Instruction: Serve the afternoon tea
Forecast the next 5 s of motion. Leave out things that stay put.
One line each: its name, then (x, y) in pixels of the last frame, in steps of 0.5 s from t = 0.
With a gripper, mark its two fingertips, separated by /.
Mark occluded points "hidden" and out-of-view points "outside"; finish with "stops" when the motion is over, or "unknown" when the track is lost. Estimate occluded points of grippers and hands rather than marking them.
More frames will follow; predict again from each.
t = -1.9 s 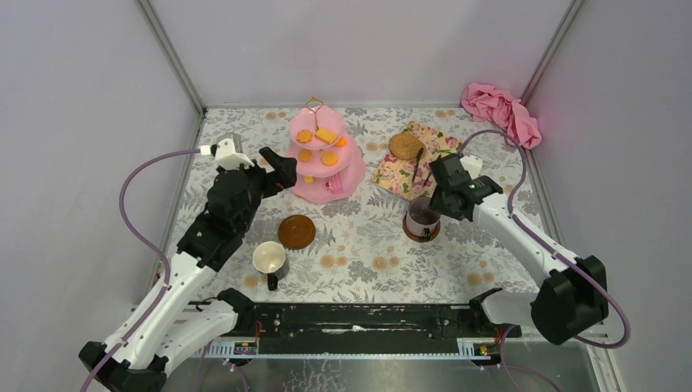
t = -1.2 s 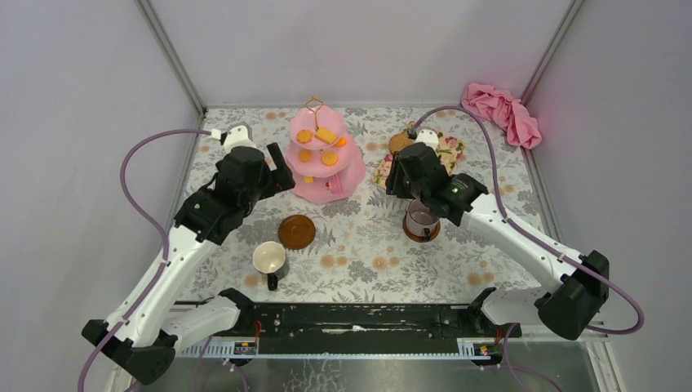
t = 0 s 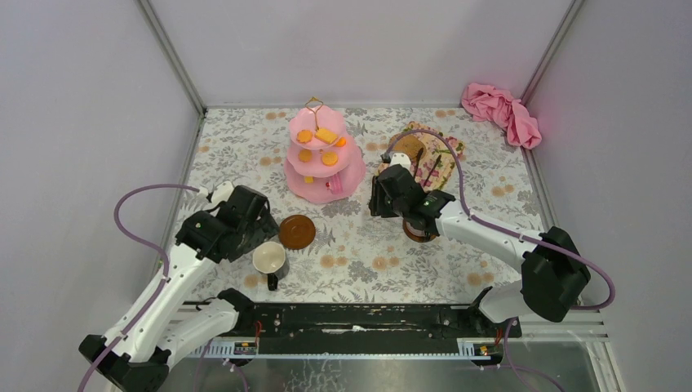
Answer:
dark mug with white interior: (270, 262) (270, 262) (270, 262) (272, 262) (274, 261) (279, 260) (280, 254) (281, 247) (291, 228) stops
robot's left gripper: (246, 247)/(274, 229) (240, 256)/(268, 239) (246, 268)/(271, 253) (252, 269)/(271, 257) (260, 267)/(268, 262) (265, 267)/(266, 266) (264, 265)/(265, 264) (266, 254)/(267, 253) (277, 232)/(279, 231) stops

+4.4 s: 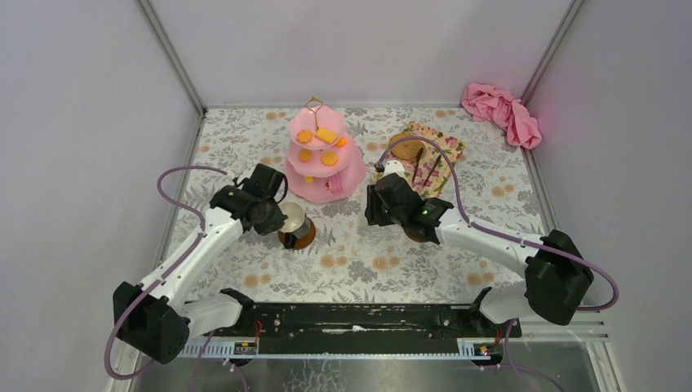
robot's left gripper: (278, 226)/(279, 225) (277, 229)/(278, 228) (276, 228)/(277, 227) (275, 231)/(277, 230) (277, 228)/(278, 227) (276, 228)/(279, 227) (273, 226)/(285, 219) (263, 214)/(282, 203) (244, 191)/(271, 170) (246, 155)/(274, 136) (230, 159)/(260, 145)
robot's right gripper: (365, 214)/(377, 212) (365, 214)/(377, 212) (364, 215)/(376, 213) (364, 215)/(376, 213) (362, 214)/(373, 213) (361, 215)/(373, 213) (358, 215)/(370, 213) (358, 217)/(370, 215) (359, 200)/(374, 197) (402, 162)/(434, 165) (447, 158)/(479, 167)

